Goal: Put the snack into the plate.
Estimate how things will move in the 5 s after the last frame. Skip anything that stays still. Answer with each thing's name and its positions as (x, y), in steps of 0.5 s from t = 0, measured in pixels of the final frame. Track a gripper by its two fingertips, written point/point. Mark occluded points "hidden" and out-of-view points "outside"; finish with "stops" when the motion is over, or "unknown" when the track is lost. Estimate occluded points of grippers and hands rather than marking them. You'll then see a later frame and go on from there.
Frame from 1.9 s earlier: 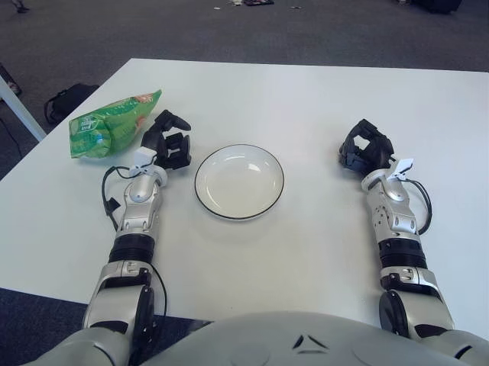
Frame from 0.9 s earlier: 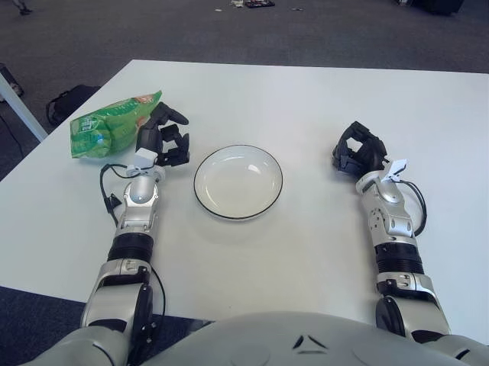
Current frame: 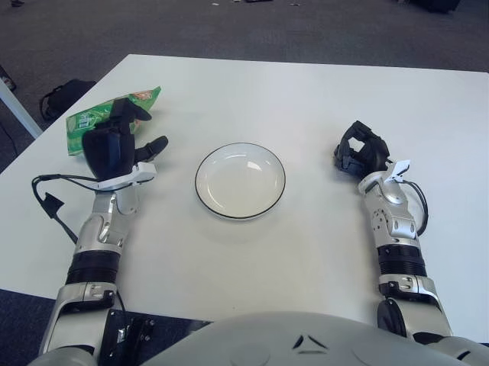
green chip bag: (109, 123) (109, 123) (110, 122) (109, 120) (116, 113) (129, 108) (136, 110) (142, 111) (148, 113) (159, 118) (167, 122)
left gripper: (167, 138)/(151, 118) (142, 130)/(120, 108) (131, 127)/(98, 97) (123, 128)/(86, 95) (131, 132)/(94, 93) (151, 138)/(119, 98) (145, 141)/(126, 101) (138, 144)/(133, 104) (131, 146)/(141, 108) (146, 141)/(152, 112) (158, 136)/(161, 115)

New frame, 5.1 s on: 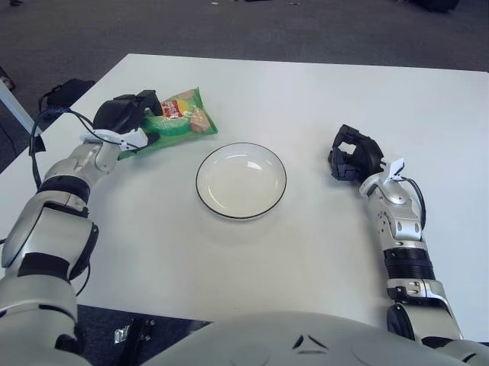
green chip bag: (167, 123) (167, 121) (166, 120) (174, 117) (182, 114) (187, 112) (185, 113) (183, 112) (184, 105) (200, 82) (228, 103)
left gripper: (158, 136)/(160, 114) (164, 130)/(156, 88) (166, 127)/(142, 67) (176, 134)/(157, 78) (185, 141)/(172, 89) (189, 143)/(180, 98) (183, 137)/(176, 103) (178, 133)/(174, 102) (176, 123)/(175, 92) (188, 100)/(192, 65) (202, 117)/(221, 79)

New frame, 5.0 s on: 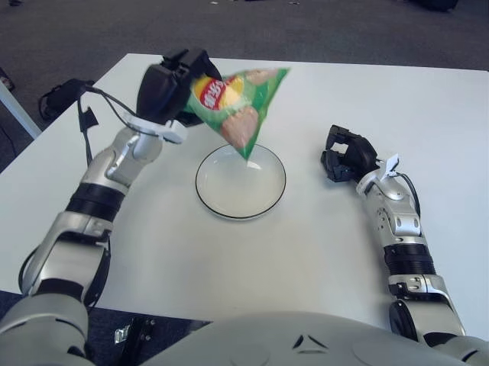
green chip bag: (228, 103) (248, 149) (250, 170) (251, 179) (249, 178) stops
left gripper: (202, 117)/(221, 79) (216, 150)/(246, 120) (221, 168)/(250, 143) (223, 177)/(253, 156) (218, 188)/(254, 158) (209, 202)/(259, 155) (204, 205)/(264, 147) (194, 172)/(251, 99) (170, 126)/(184, 74) (161, 118)/(170, 97) (158, 125)/(167, 119)

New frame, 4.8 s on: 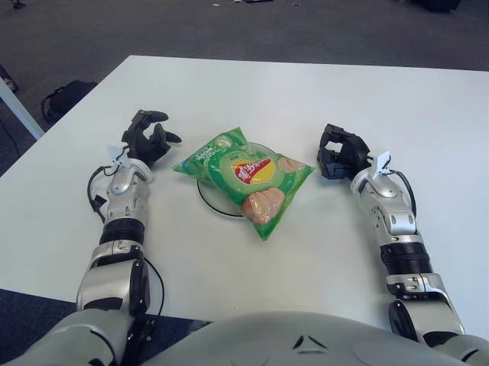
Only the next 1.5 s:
left gripper: (159, 124)/(168, 117) (157, 126)/(166, 121) (168, 132)/(175, 127) (178, 138)/(184, 133)

